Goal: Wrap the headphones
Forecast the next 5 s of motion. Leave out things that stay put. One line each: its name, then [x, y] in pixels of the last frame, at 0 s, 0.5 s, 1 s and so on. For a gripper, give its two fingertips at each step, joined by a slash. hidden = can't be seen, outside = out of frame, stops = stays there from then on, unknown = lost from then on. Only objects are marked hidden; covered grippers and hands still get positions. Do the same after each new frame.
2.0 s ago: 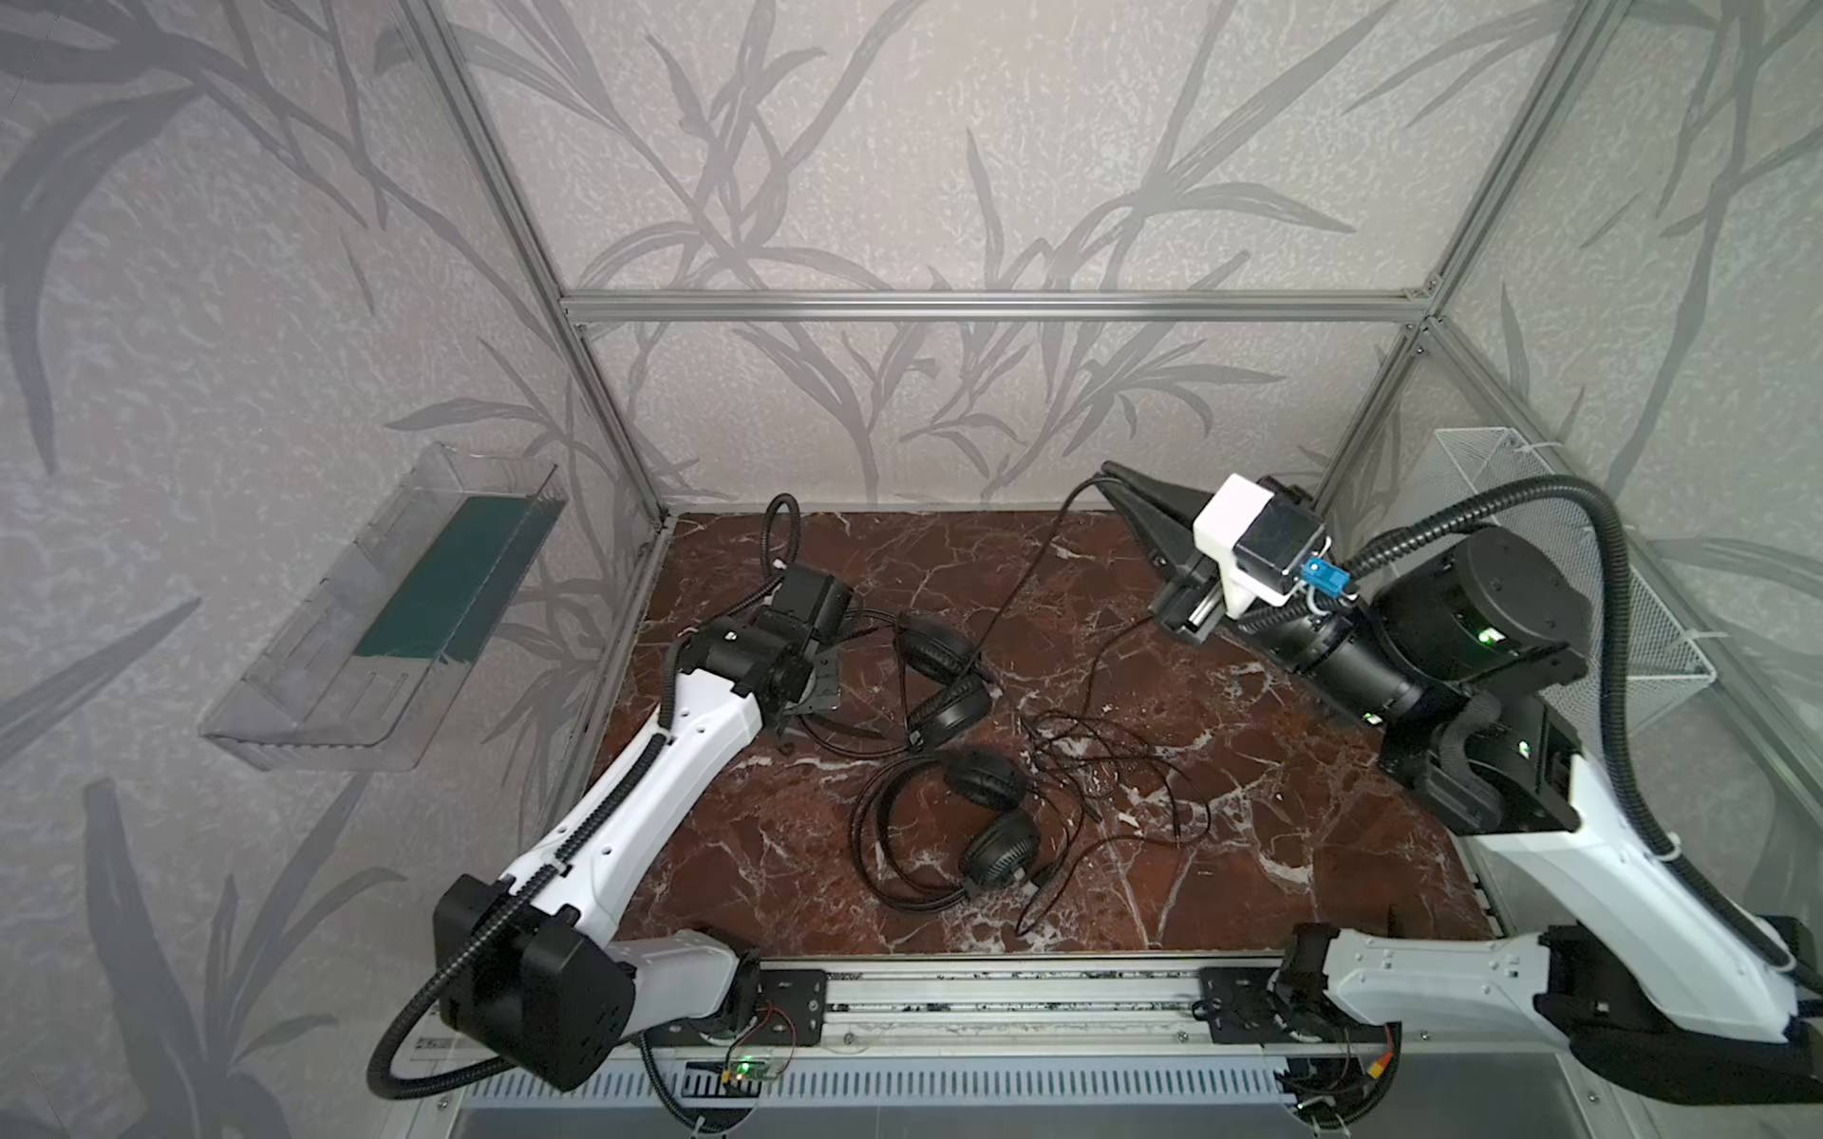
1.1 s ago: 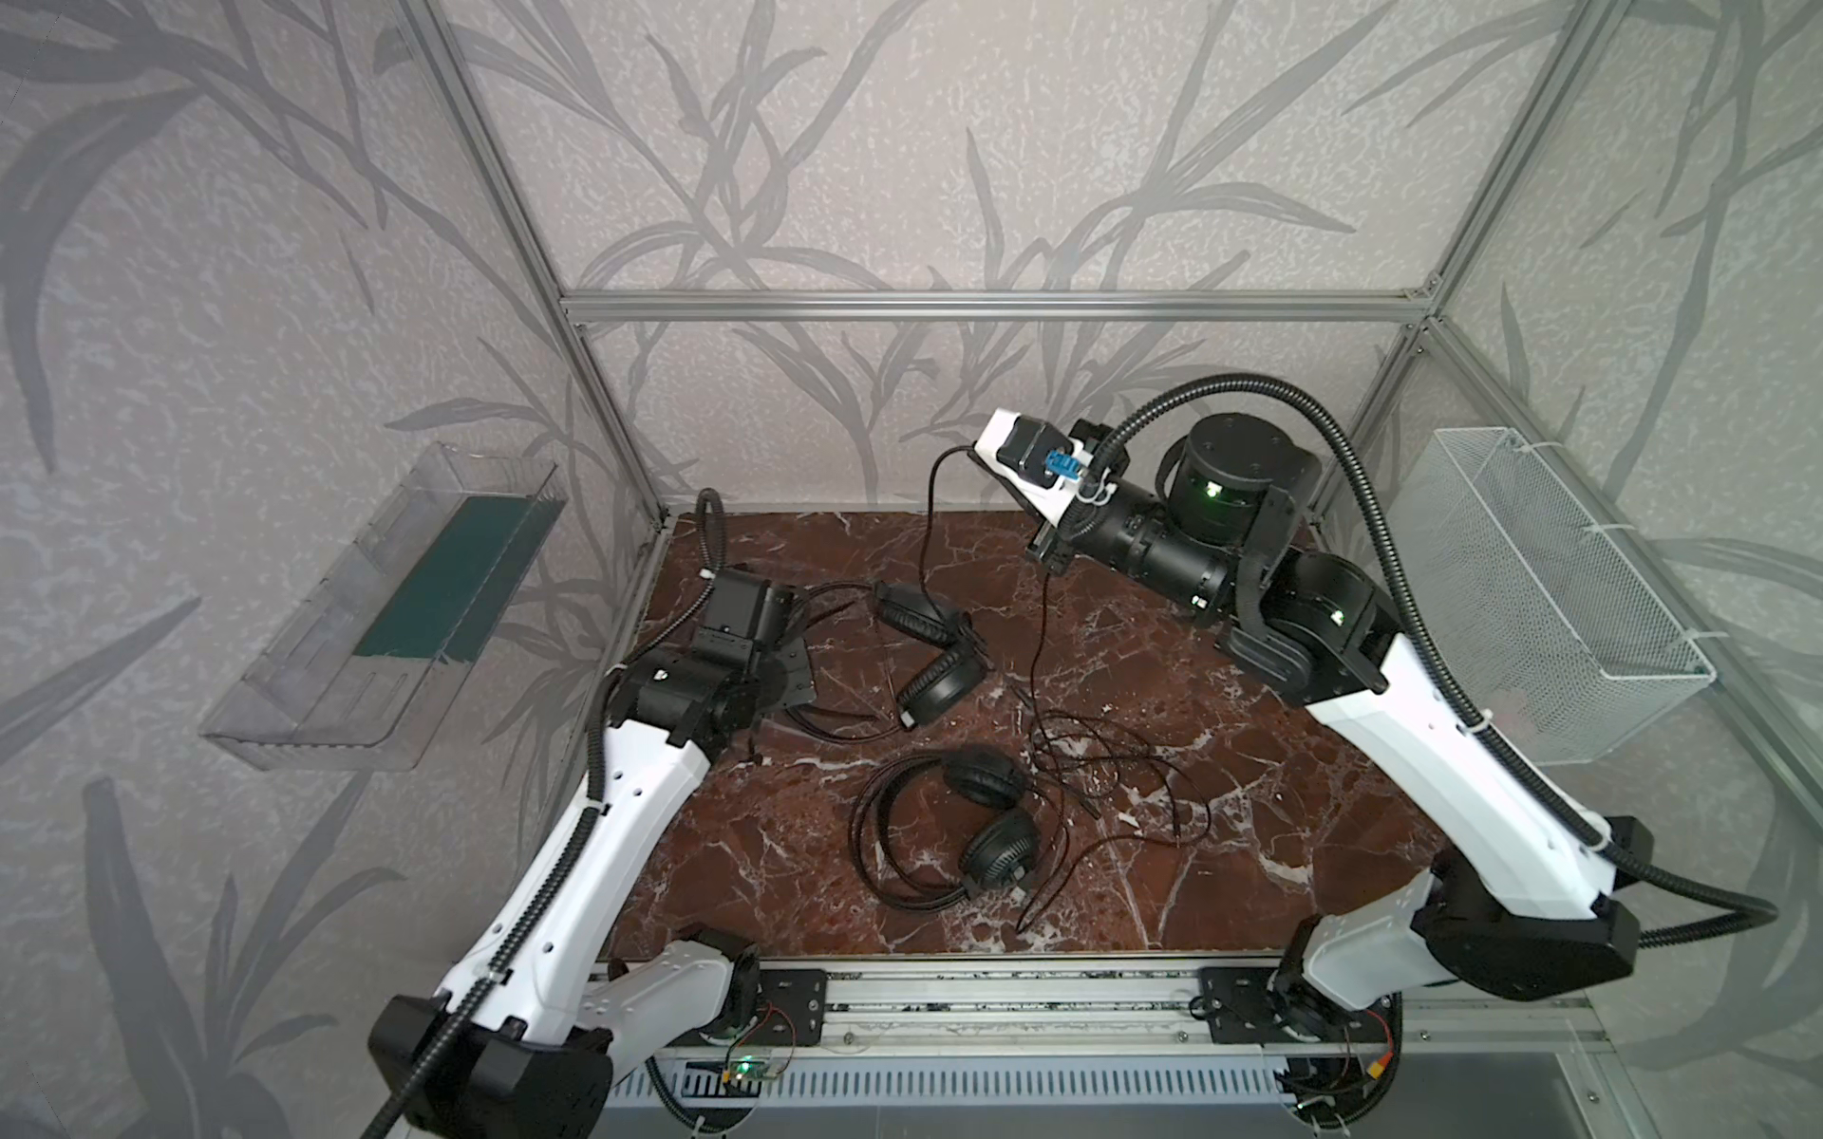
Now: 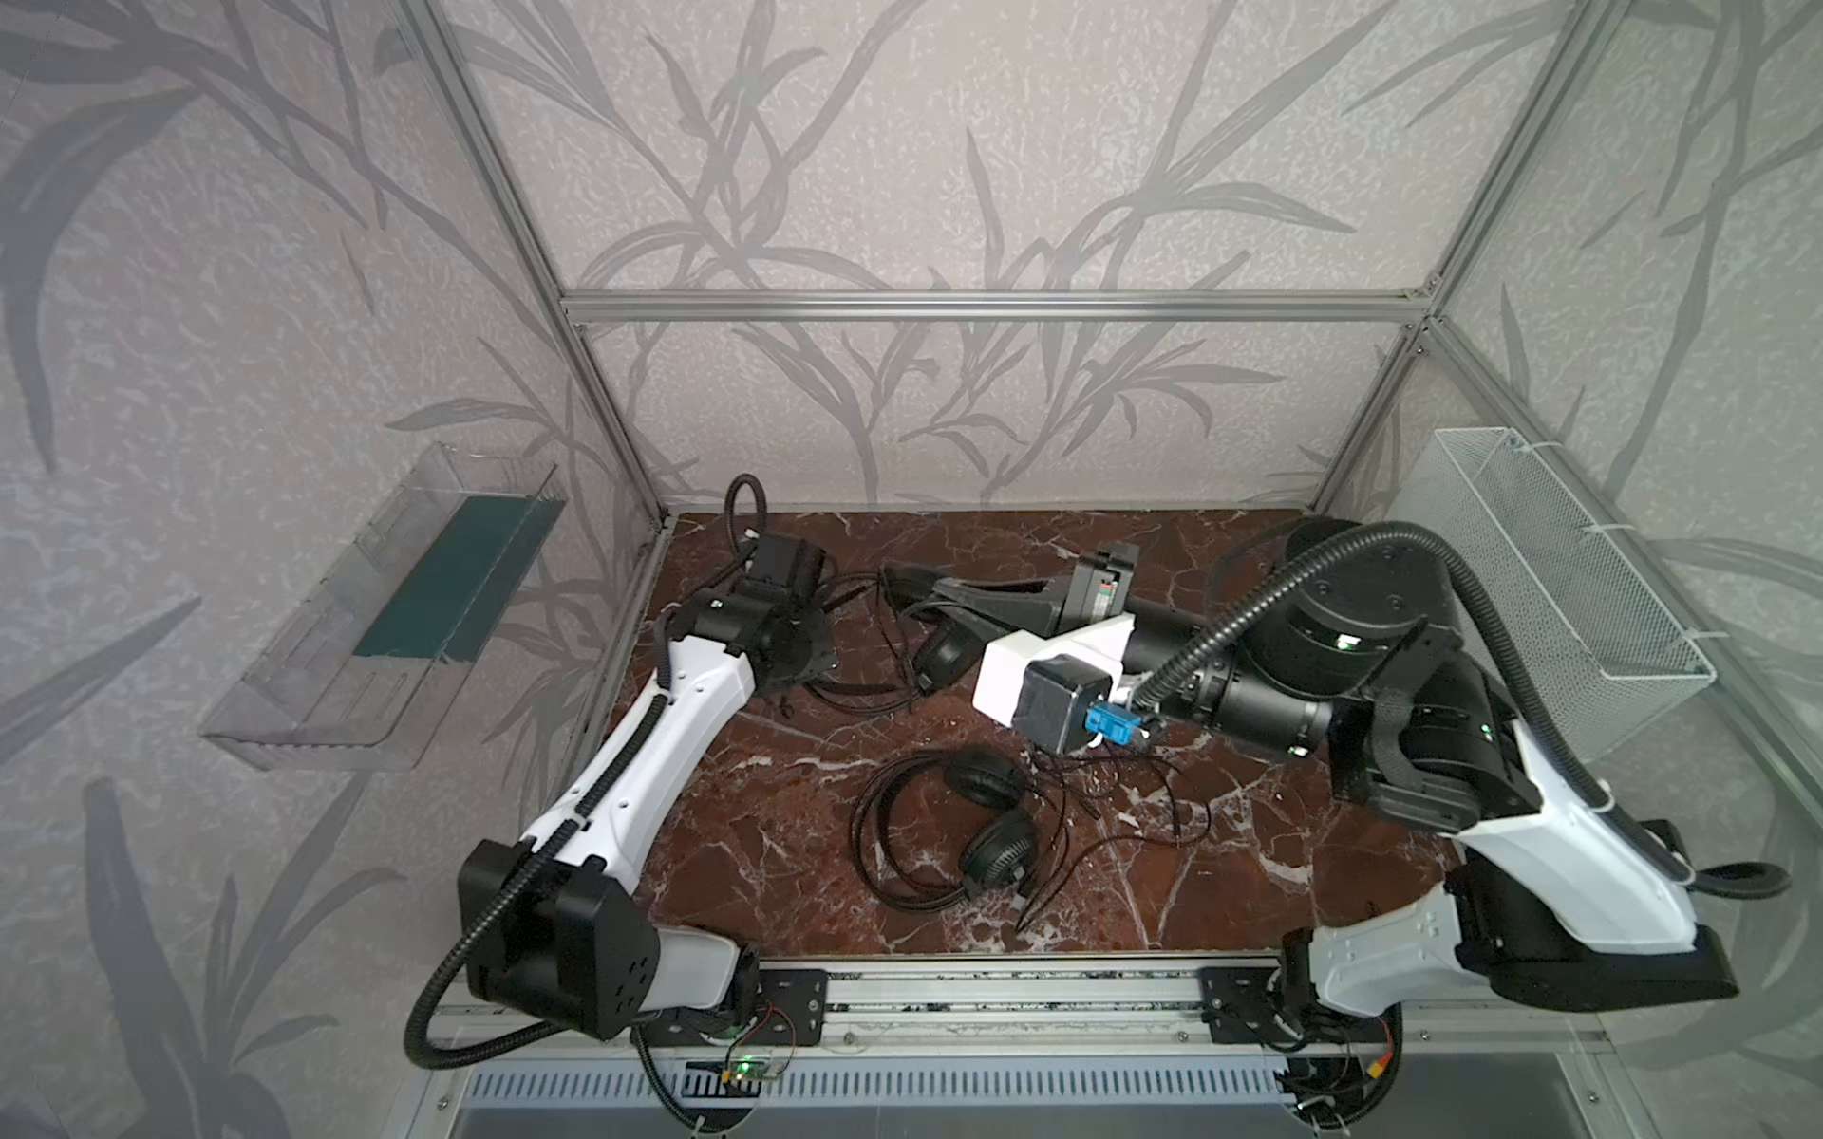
black headphones with cable: [894, 641] [934, 716] [968, 789] [951, 740] [971, 620] [997, 543] [1021, 480] [993, 413] [956, 453] [956, 585] [968, 649]
left gripper: [795, 644]/[815, 644] [822, 710]/[842, 712] [849, 769]/[869, 772] [800, 726]/[823, 726] [803, 626]/[825, 626] [822, 554]/[845, 553] [841, 492]/[866, 490] [842, 436]/[866, 433] [857, 452]/[877, 453] [875, 567]/[894, 572] [868, 645]/[888, 648]
right gripper: [886, 592]/[889, 581] [940, 495]/[944, 484] [954, 390]/[960, 382] [1038, 339]/[1044, 330] [1013, 476]/[1019, 465] [993, 543]/[999, 532] [982, 580]/[987, 571] [967, 665]/[972, 657] [968, 720]/[974, 712] [955, 600]/[961, 592] [1027, 513]/[1035, 504]

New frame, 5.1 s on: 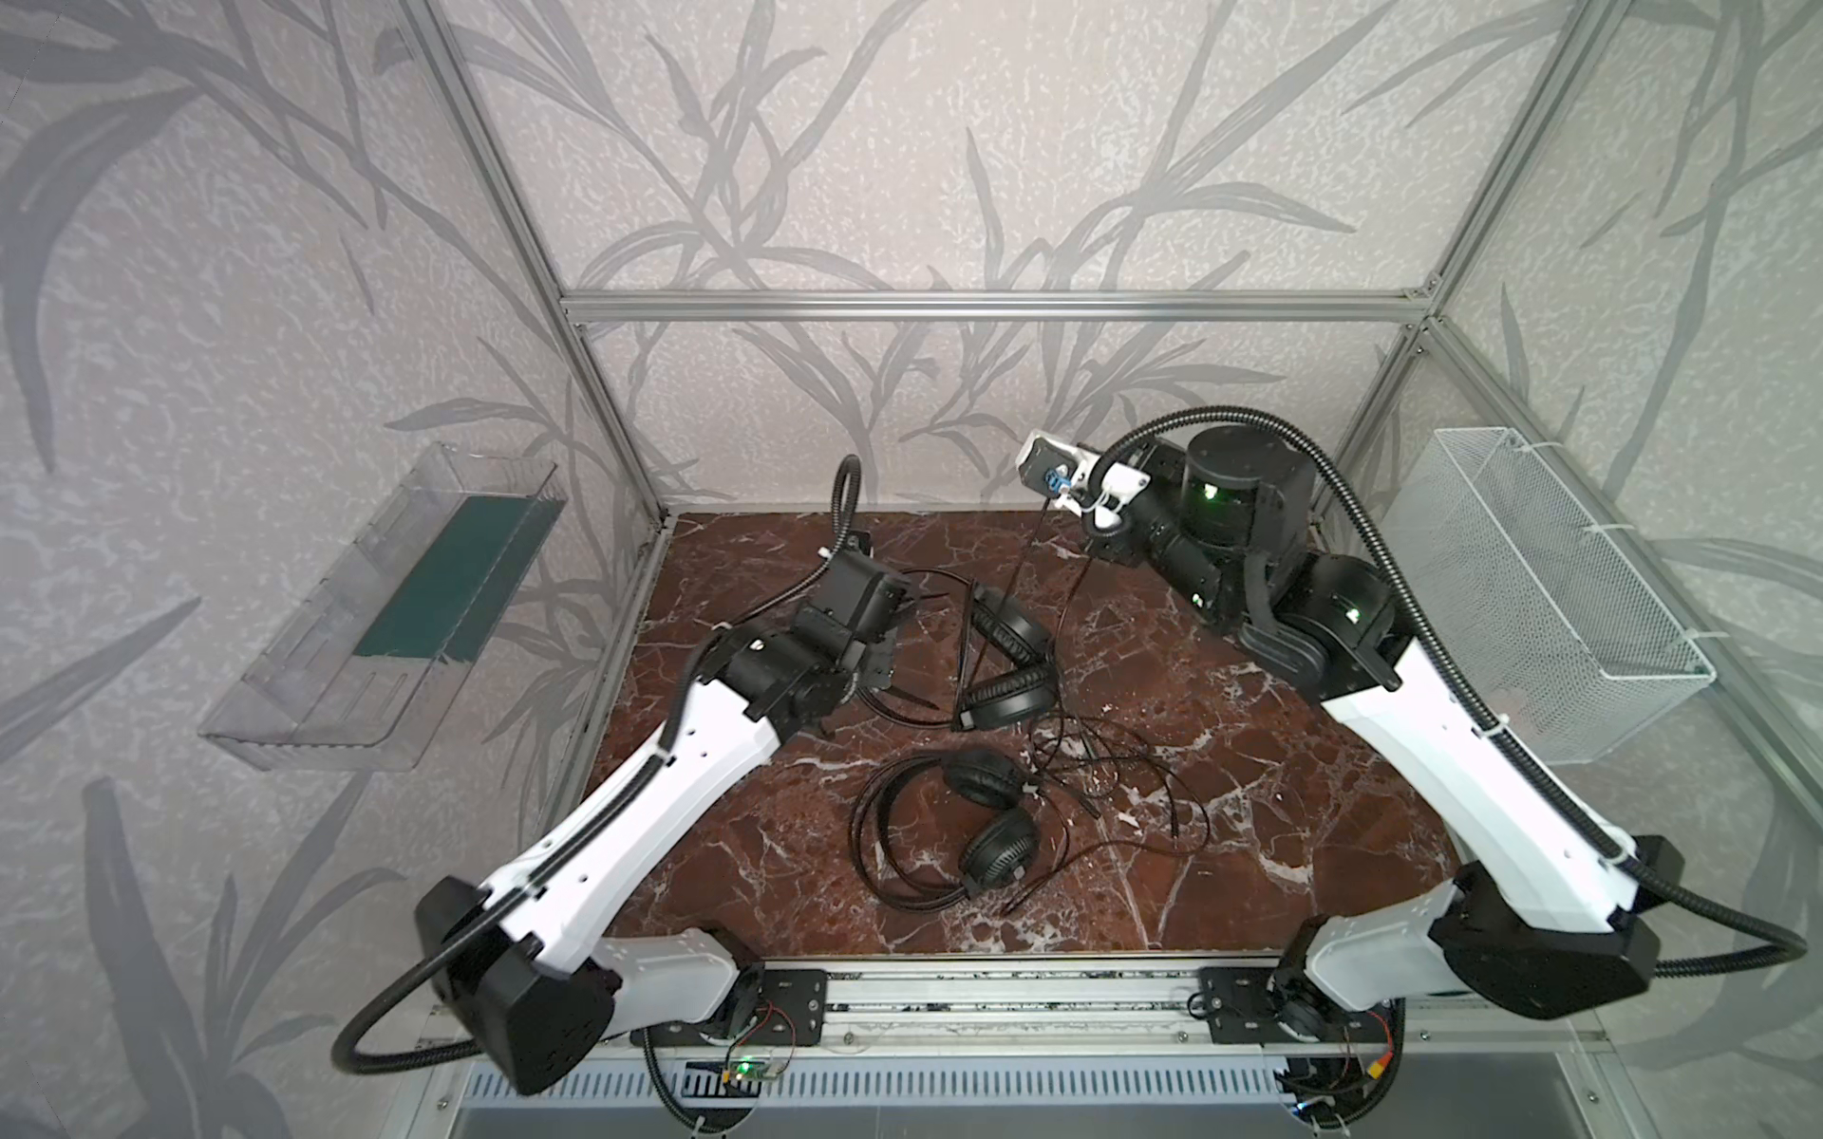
black headphones with cable: [971, 658] [954, 723] [940, 704] [949, 638] [993, 503] [1010, 426] [984, 439] [959, 451] [963, 517] [987, 620] [993, 669]
left gripper: [866, 658]/[886, 661] [835, 718]/[855, 720] [794, 705]/[815, 706] [785, 651]/[808, 650] [825, 534]/[848, 532] [850, 463]/[872, 461] [853, 460]/[874, 460] [856, 457]/[877, 459] [868, 516]/[888, 519] [885, 617]/[905, 620] [880, 665]/[900, 668]
right gripper: [1045, 498]/[1054, 490] [1014, 427]/[1023, 419] [1000, 470]/[1007, 460] [987, 522]/[993, 511] [977, 587]/[983, 578] [969, 648]/[975, 639] [963, 700]/[970, 692] [957, 753]/[965, 745] [964, 693]/[971, 684] [979, 556]/[985, 547] [984, 512]/[989, 501]

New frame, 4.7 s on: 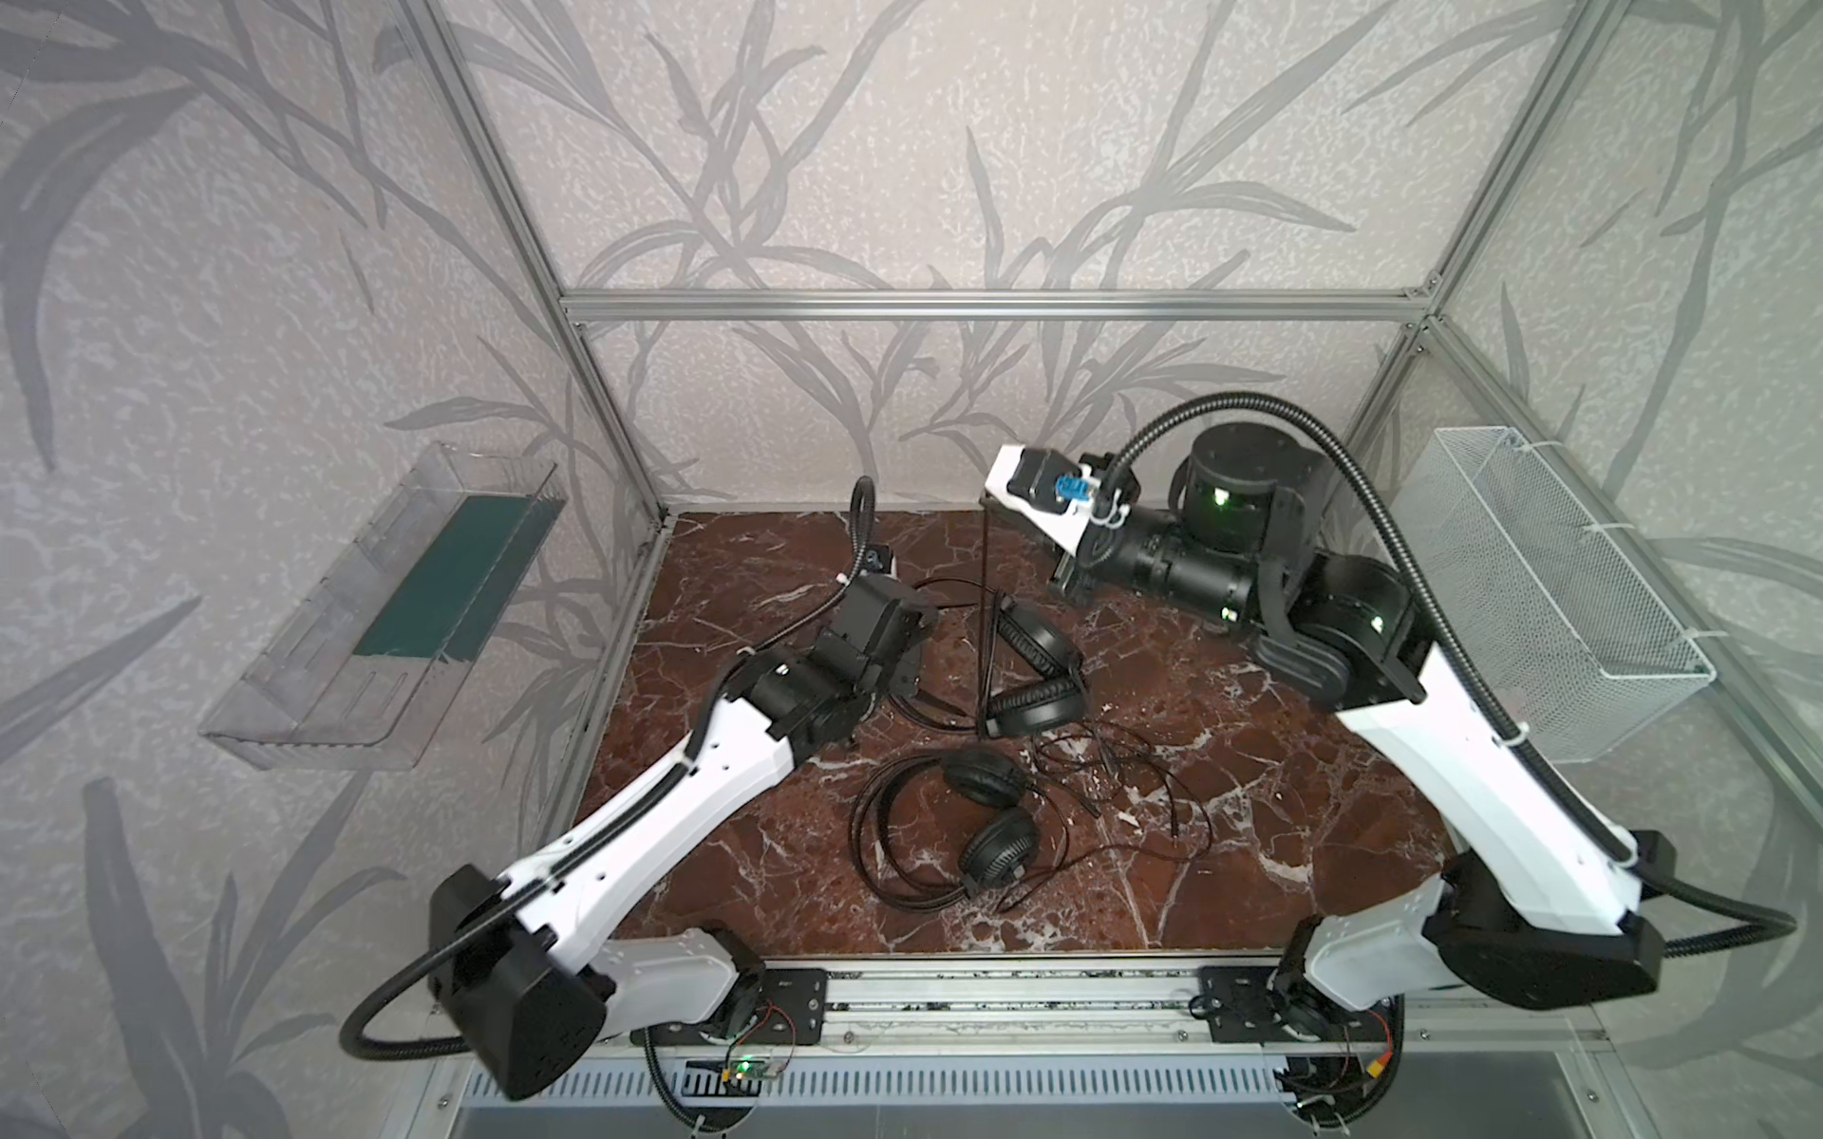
black headphones with cable: [997, 661] [990, 675] [983, 689] [999, 666] [1004, 624] [1005, 591] [989, 596] [973, 598] [956, 586] [943, 578] [937, 576]
left gripper: [892, 658]/[911, 661] [872, 671]/[892, 673] [852, 683]/[872, 686] [860, 661]/[883, 661] [874, 626]/[896, 628] [886, 599]/[906, 602] [889, 603]/[909, 606] [889, 605]/[909, 607] [878, 595]/[898, 598] [868, 590]/[892, 587] [858, 591]/[892, 574]
right gripper: [986, 501]/[991, 493] [983, 520]/[987, 507] [980, 538]/[983, 521] [1006, 607]/[1009, 579] [1022, 688]/[1024, 659] [1041, 755]/[1045, 727] [1073, 774]/[1085, 744] [1097, 789]/[1115, 758] [1086, 791]/[1105, 759] stops

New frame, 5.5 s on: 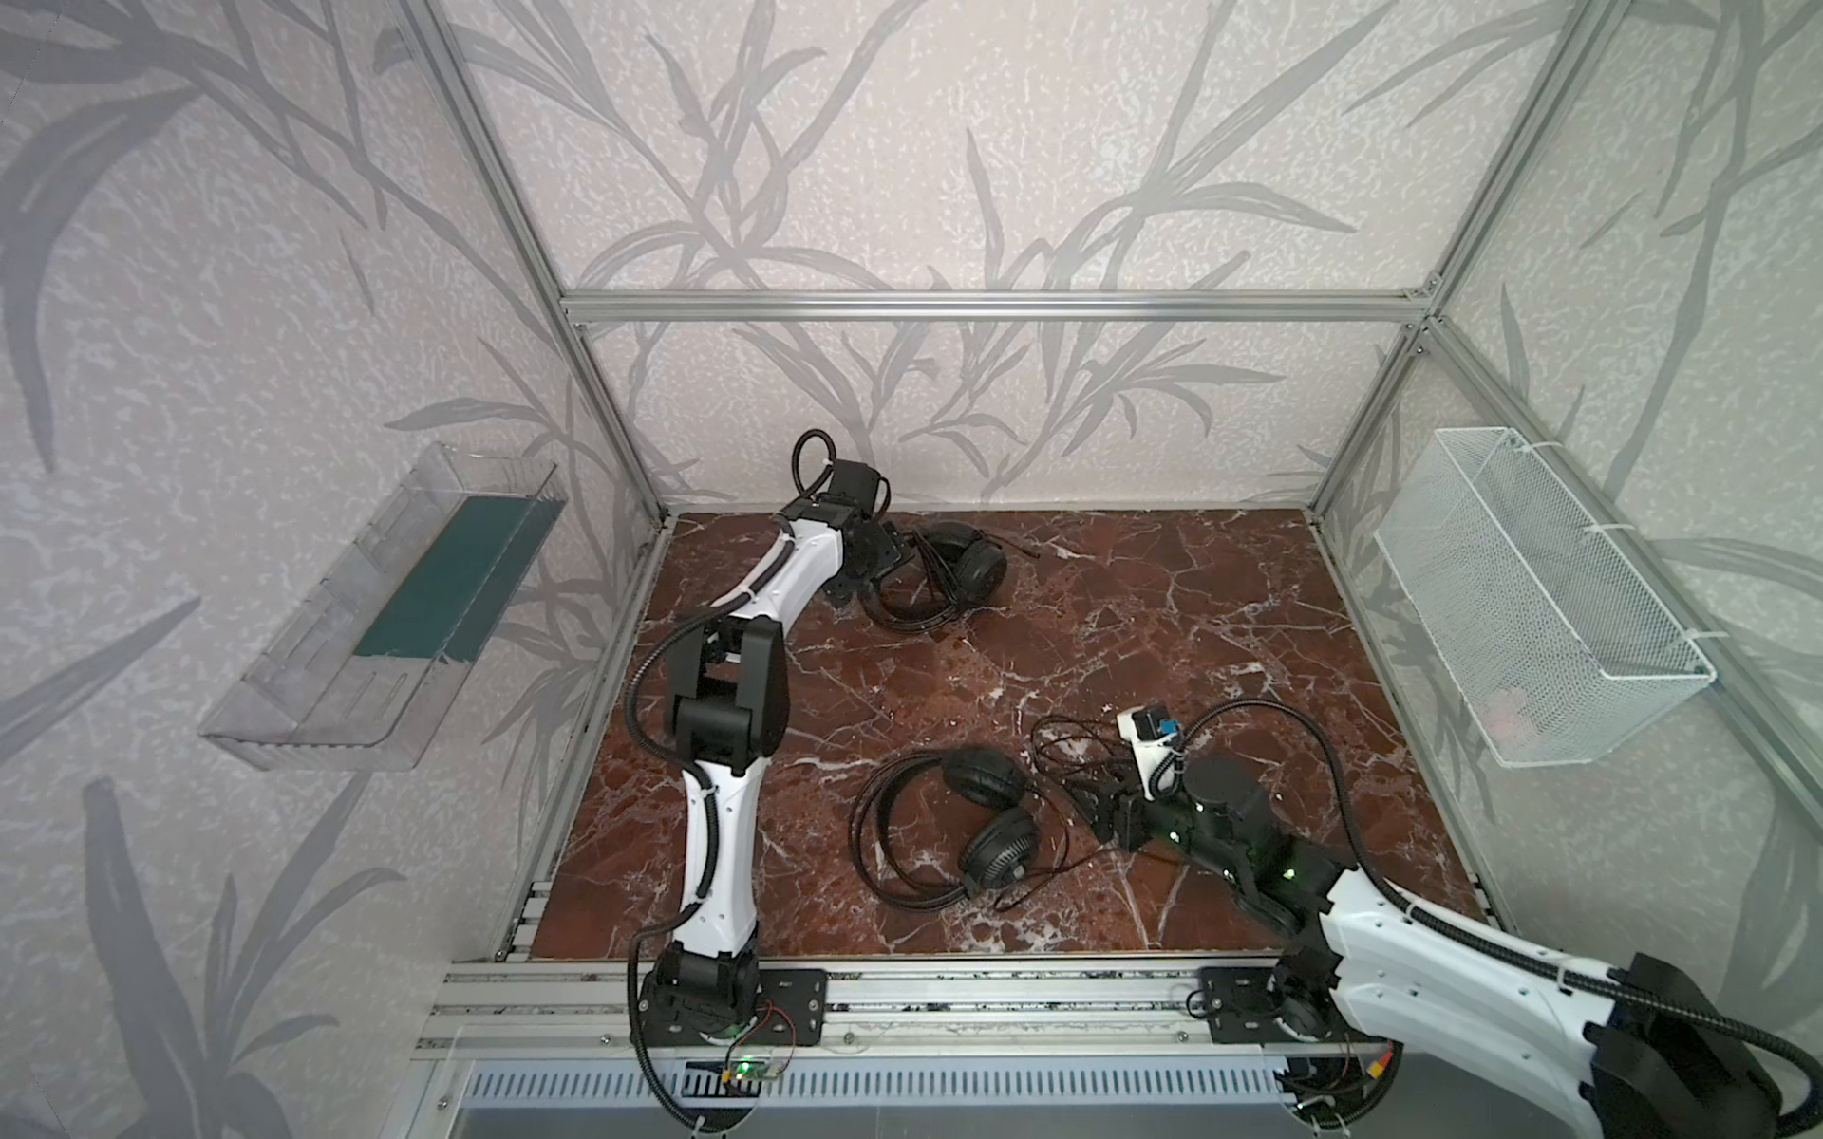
black headphones with cable: [949, 826] [949, 826] [949, 826] [949, 826] [949, 825] [949, 794] [945, 650] [921, 525] [930, 515] [914, 507] [898, 525]
left gripper: [849, 592]/[892, 561] [812, 710]/[859, 675] [825, 805]/[872, 768] [847, 844]/[895, 812] [851, 857]/[893, 835] [856, 813]/[876, 809] [833, 658]/[854, 659] [766, 566]/[788, 560] stops
right gripper: [1068, 797]/[1091, 763] [1078, 799]/[1099, 767] [1086, 781]/[1126, 747] [1091, 770]/[1145, 733] [1091, 775]/[1145, 738] [1094, 769]/[1149, 732] [1111, 736]/[1168, 696] [1097, 705]/[1154, 652] [991, 735]/[1038, 680] [988, 728]/[1021, 699] [1017, 721]/[1029, 713]

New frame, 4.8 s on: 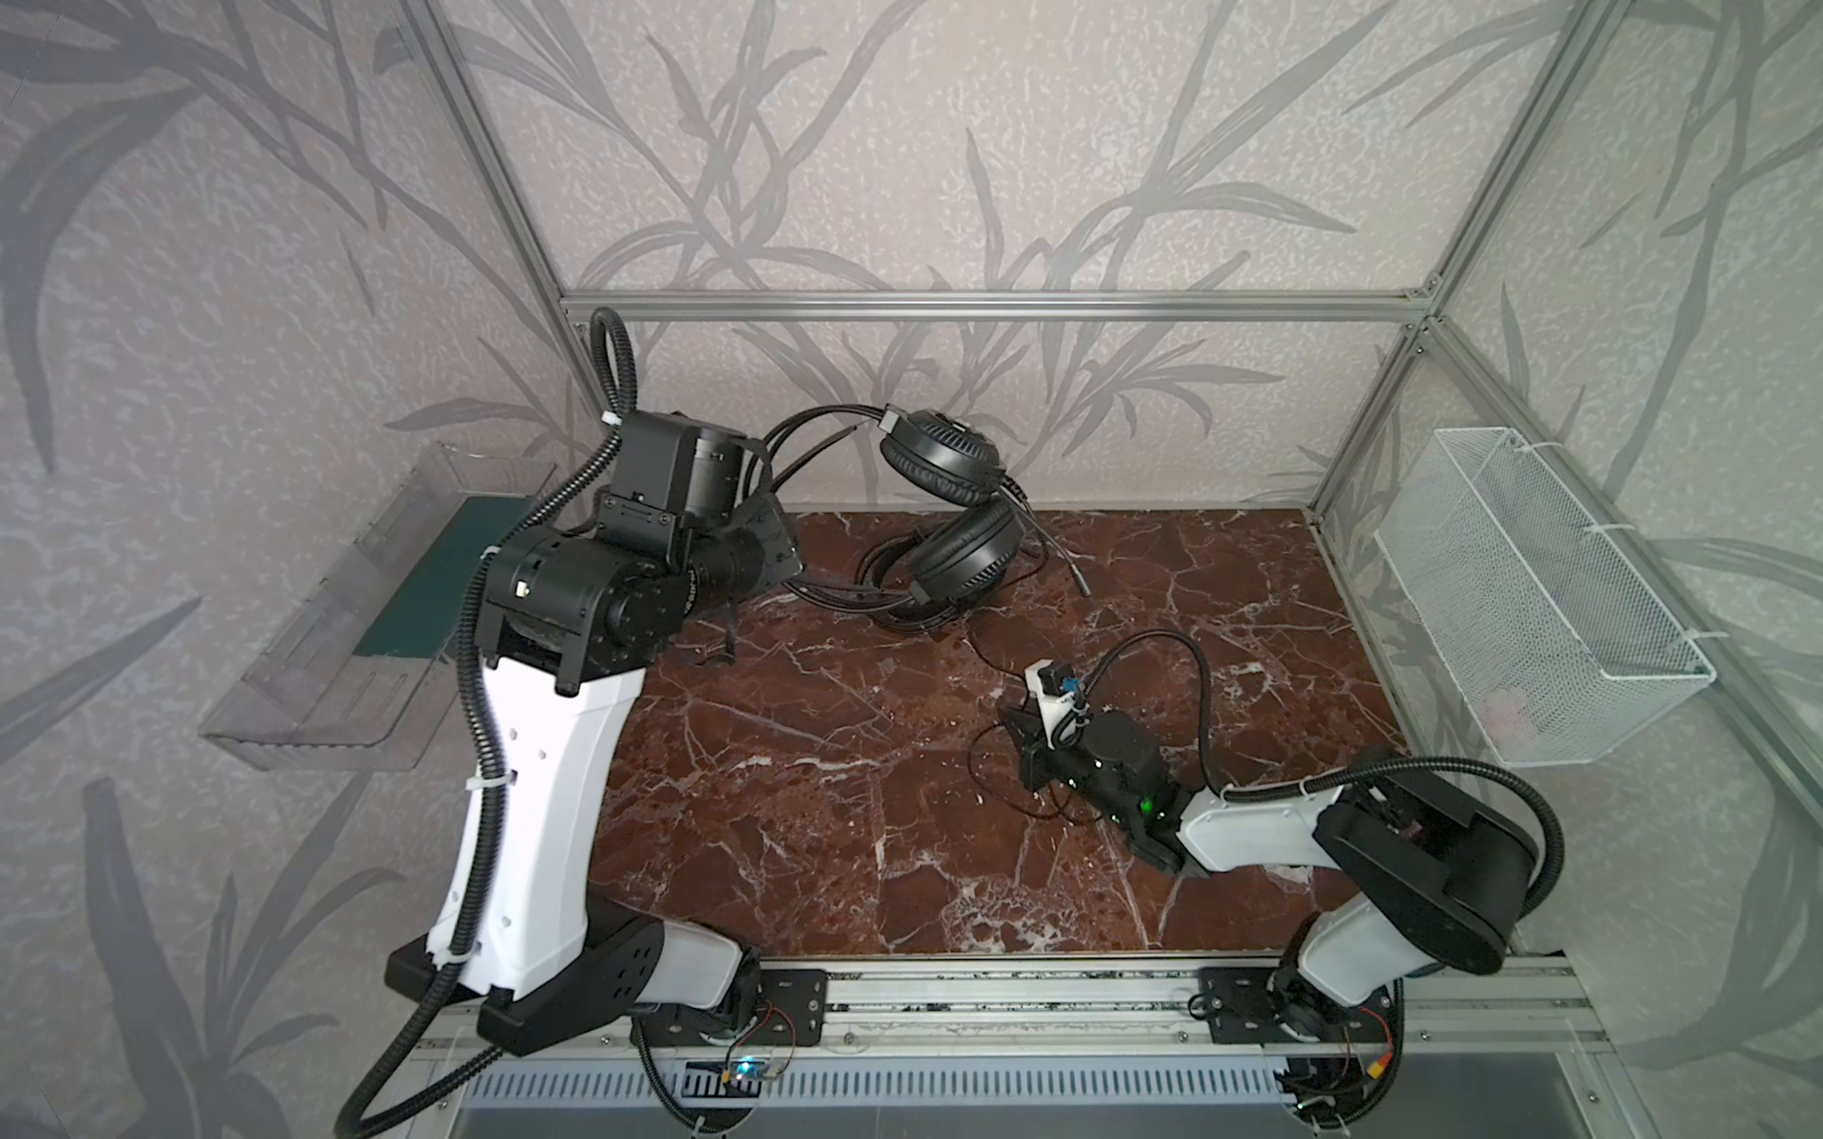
black headphones with cable: [909, 513] [883, 543] [912, 644] [901, 714] [844, 695] [803, 688] [813, 716] [880, 767] [946, 779] [949, 710] [943, 615]
left gripper: [772, 547]/[795, 541] [777, 568]/[797, 565] [818, 646]/[837, 647] [796, 706]/[816, 708] [750, 696]/[770, 699] [725, 697]/[745, 699] [723, 720]/[742, 723] [760, 750]/[781, 753] [794, 746]/[817, 747] [777, 690]/[799, 688] [779, 624]/[802, 620]
right gripper: [1000, 715]/[1014, 706] [1043, 731]/[1052, 723] [1057, 676]/[1063, 667] [1044, 599]/[1050, 590] [1008, 655]/[1012, 645] [1010, 708]/[1013, 699] [1018, 677]/[1021, 669] [967, 571]/[970, 561] [924, 518]/[928, 506] [949, 577]/[953, 566] [960, 694]/[965, 682]

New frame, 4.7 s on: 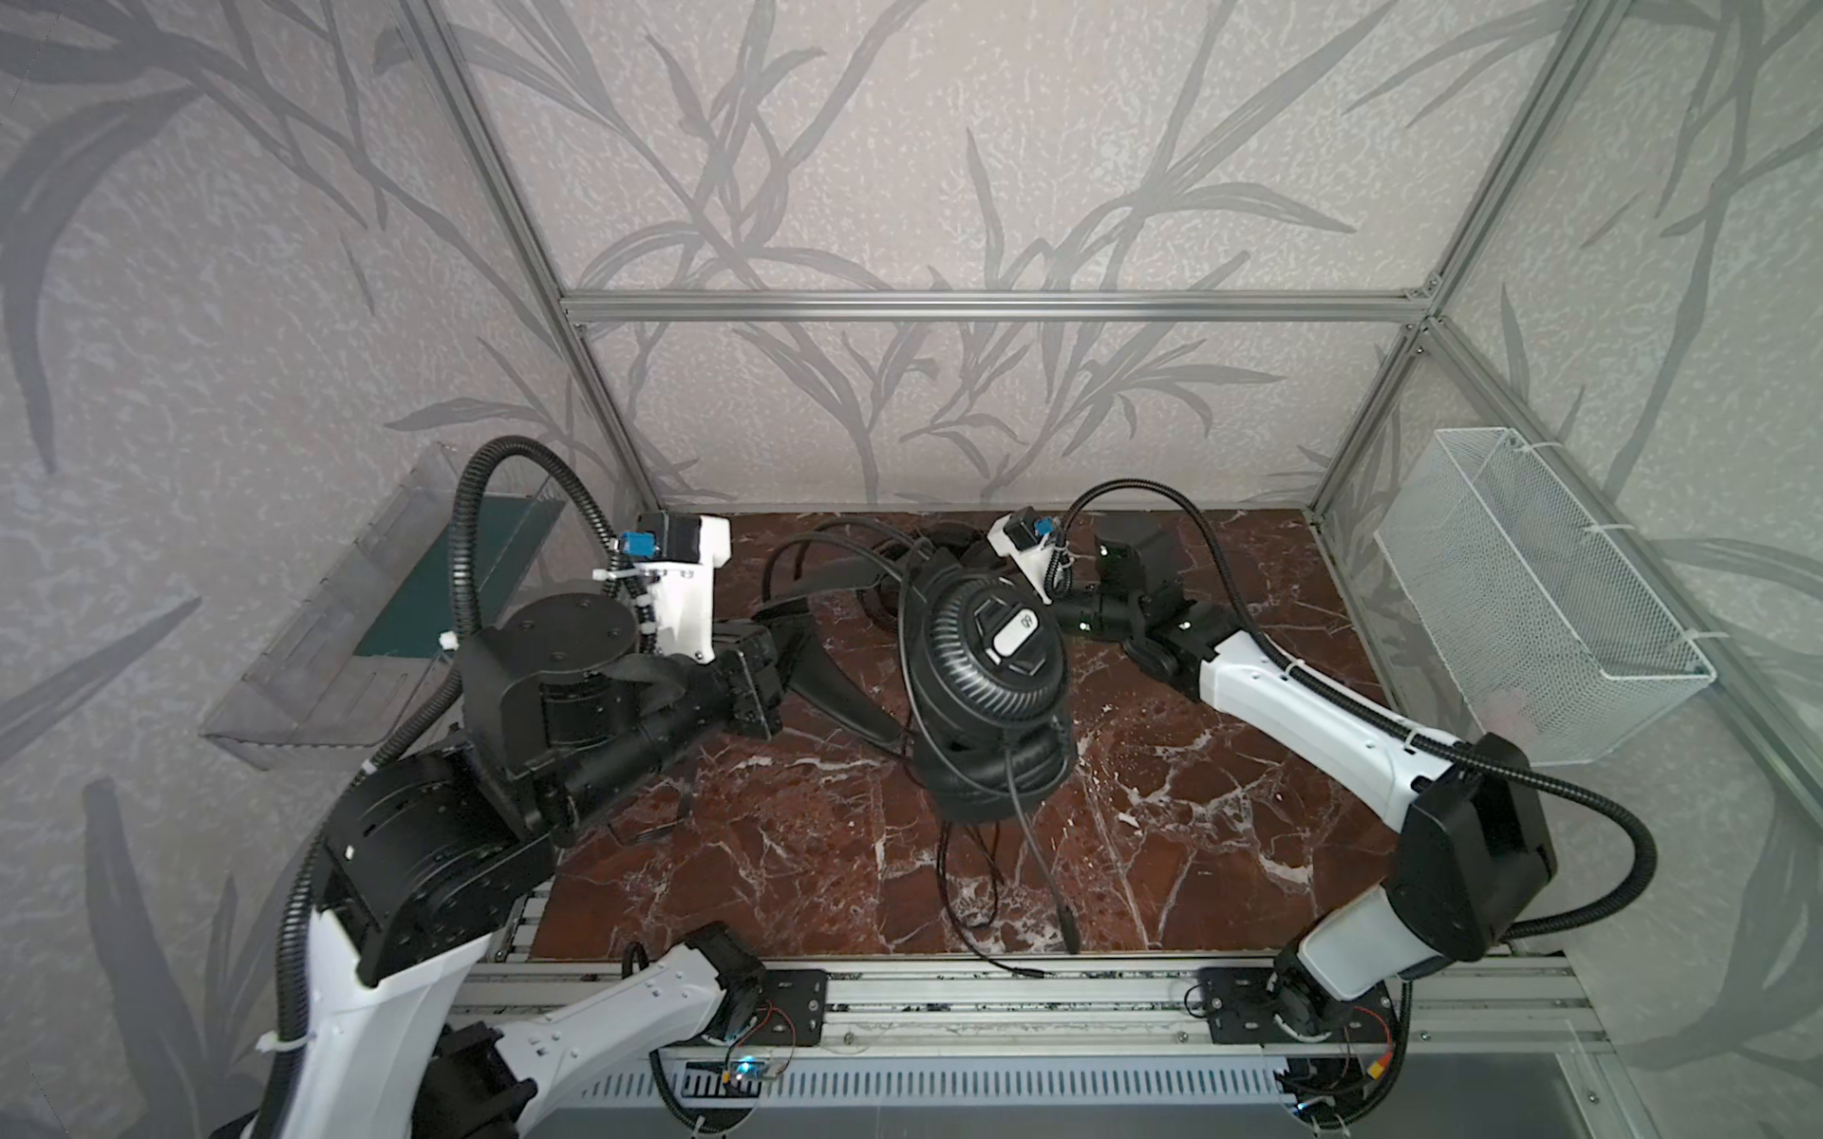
black headphones with cable: [940, 675] [946, 575] [920, 535] [918, 519] [917, 514] [896, 512] [861, 510] [865, 584] [875, 664] [884, 695] [874, 703]
left gripper: [761, 663]/[783, 661] [792, 598]/[815, 592] [778, 569]/[800, 564] [773, 560]/[796, 554] [779, 555]/[802, 550] [772, 551]/[794, 546] [759, 543]/[779, 540] [771, 601]/[790, 601] [790, 678]/[810, 678] [783, 718]/[804, 716] [763, 728]/[783, 725]
right gripper: [968, 607]/[971, 595] [954, 752]/[960, 740] [934, 746]/[968, 698] [984, 751]/[1021, 700] [957, 777]/[986, 732] [927, 801]/[945, 784] [901, 863]/[912, 853] [923, 844]/[930, 836] [912, 683]/[920, 674] [928, 610]/[937, 603] [942, 533]/[950, 526]

